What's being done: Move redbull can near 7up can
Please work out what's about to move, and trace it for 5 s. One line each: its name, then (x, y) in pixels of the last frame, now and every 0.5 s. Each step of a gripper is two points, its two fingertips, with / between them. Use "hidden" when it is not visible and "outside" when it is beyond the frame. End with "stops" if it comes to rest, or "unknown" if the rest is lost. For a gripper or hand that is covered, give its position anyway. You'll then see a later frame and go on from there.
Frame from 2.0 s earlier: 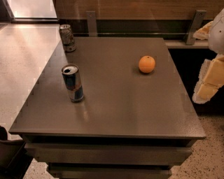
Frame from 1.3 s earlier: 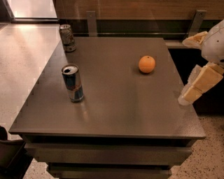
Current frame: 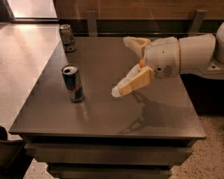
gripper: (113, 93)/(125, 40) (103, 91)/(115, 39) (95, 90)/(111, 42) (89, 91)/(108, 47) (83, 94)/(102, 52) (77, 97)/(97, 57) (71, 100)/(91, 60) (66, 97)/(86, 62) (65, 88)/(78, 67) (65, 85)/(75, 70) (65, 85)/(73, 71)

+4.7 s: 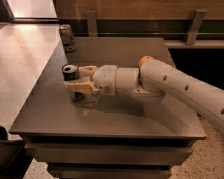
blue and silver Red Bull can: (73, 82) (72, 83) (74, 75) (78, 56) (83, 35) (88, 26) (90, 22) (89, 25) (85, 29) (85, 34) (86, 40)
gripper: (65, 85)/(74, 70) (64, 85)/(73, 71) (67, 77)/(75, 64) (71, 57)/(79, 45) (75, 35)/(83, 25) (80, 25)/(88, 16) (83, 20)/(90, 13) (82, 23)/(89, 17) (78, 28)/(86, 22) (78, 32)/(85, 26) (79, 38)/(87, 33)

